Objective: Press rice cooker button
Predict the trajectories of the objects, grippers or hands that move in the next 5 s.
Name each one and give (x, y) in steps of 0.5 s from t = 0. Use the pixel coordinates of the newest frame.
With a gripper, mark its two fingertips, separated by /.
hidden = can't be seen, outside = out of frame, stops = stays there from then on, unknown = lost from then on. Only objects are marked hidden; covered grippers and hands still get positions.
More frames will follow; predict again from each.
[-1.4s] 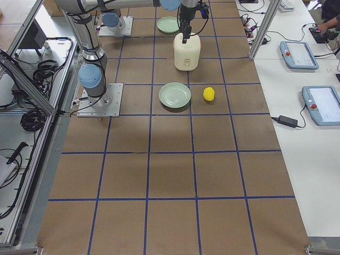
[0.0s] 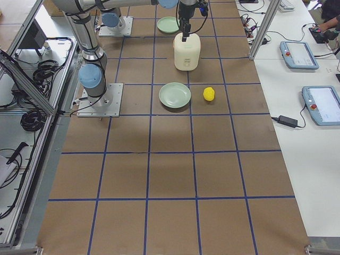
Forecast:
black gripper: (183, 41)/(184, 41) (183, 41)/(184, 41) (186, 37)/(187, 37) (189, 34)/(190, 34) (189, 38)/(190, 38) (189, 42)/(190, 42) (189, 44)/(190, 44) stops

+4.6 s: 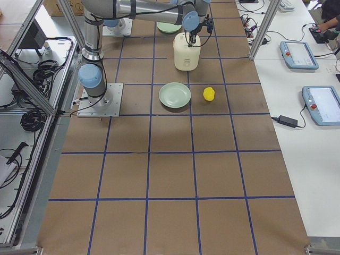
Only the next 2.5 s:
cream rice cooker lid: (187, 42) (187, 42) (188, 38) (186, 27) (186, 22) (186, 22)
black gripper: (190, 47)/(190, 47) (190, 45)/(191, 45) (190, 40)/(191, 40) (194, 36)/(195, 36) stops

